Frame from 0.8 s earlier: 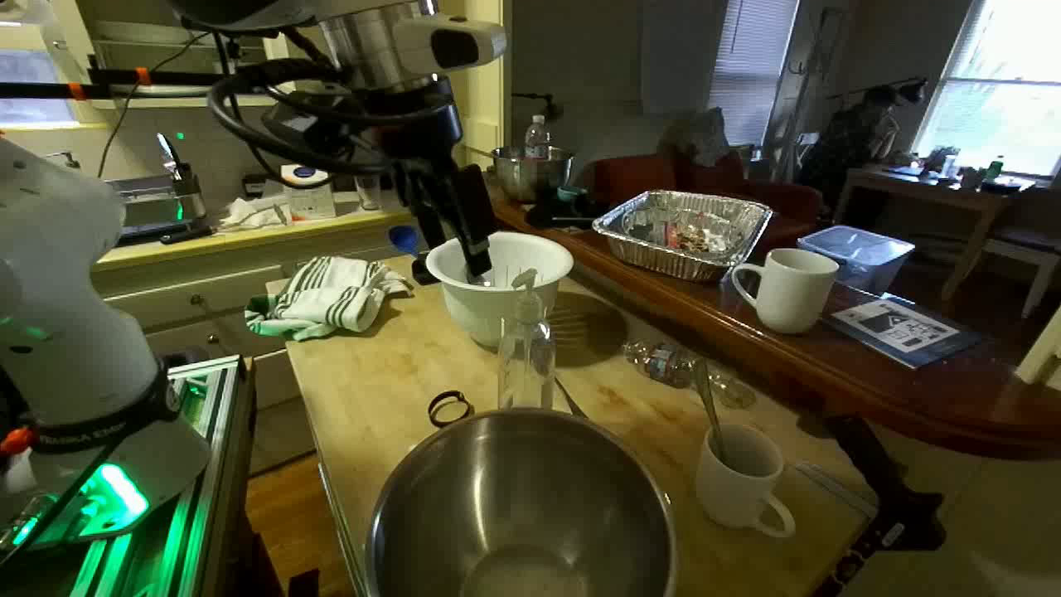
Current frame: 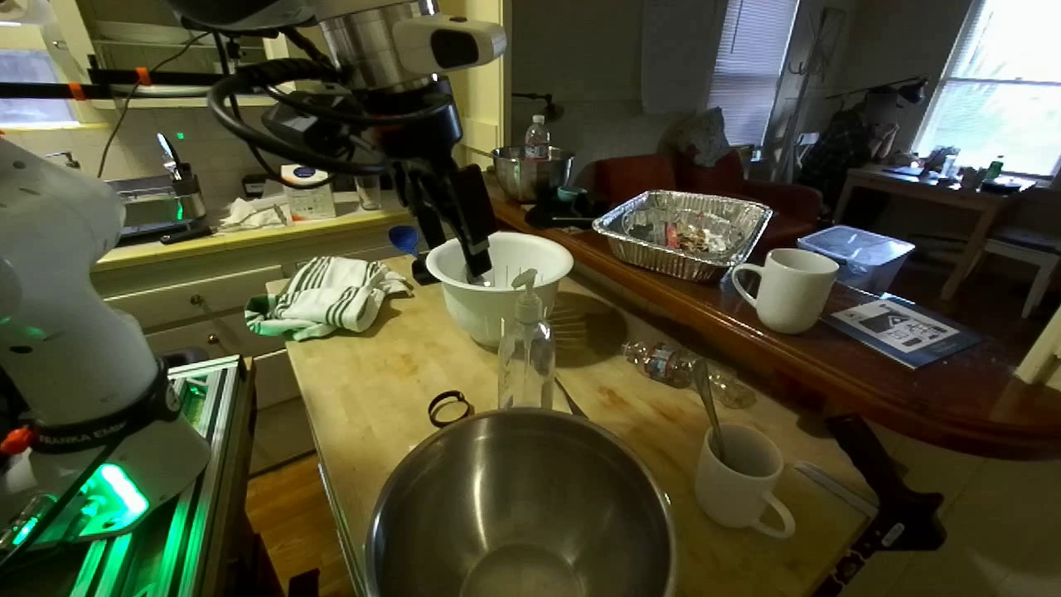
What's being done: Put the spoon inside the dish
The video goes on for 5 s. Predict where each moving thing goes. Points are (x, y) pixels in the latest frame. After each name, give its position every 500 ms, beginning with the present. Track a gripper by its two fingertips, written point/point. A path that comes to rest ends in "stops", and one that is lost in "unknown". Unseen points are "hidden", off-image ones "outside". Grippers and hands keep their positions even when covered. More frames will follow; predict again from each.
gripper: (480, 273)/(438, 249) (480, 273)/(438, 249) (480, 273)/(438, 249) (480, 273)/(438, 249) (493, 250)/(439, 240) (519, 249)/(454, 252) (548, 269)/(481, 274) (558, 263)/(496, 274) (576, 300)/(517, 313) (572, 328)/(517, 339) (588, 317)/(536, 332)

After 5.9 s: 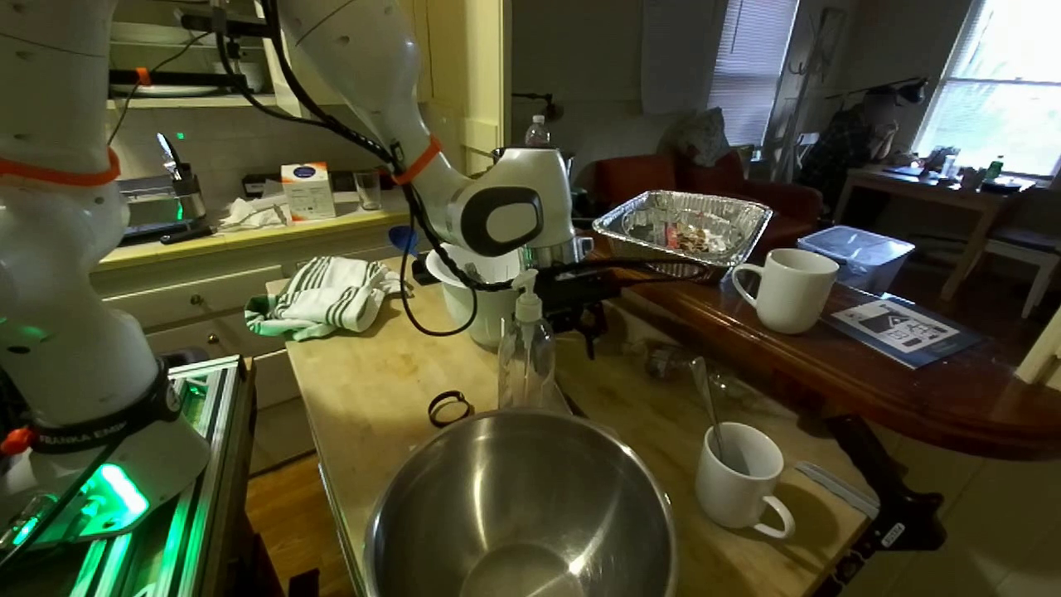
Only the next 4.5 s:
metal spoon: (565, 393) (564, 394) (562, 394) (563, 385) (576, 337) (589, 290) (554, 250) (507, 213) (497, 262) hidden
gripper: (588, 357)/(539, 369) (583, 368)/(536, 378) (568, 378)/(543, 383) (562, 378)/(557, 378) (590, 334)/(584, 335) (596, 288)/(591, 290) (538, 207)/(534, 209) (494, 194)/(490, 196) (491, 247)/(487, 249) (501, 281)/(497, 283)

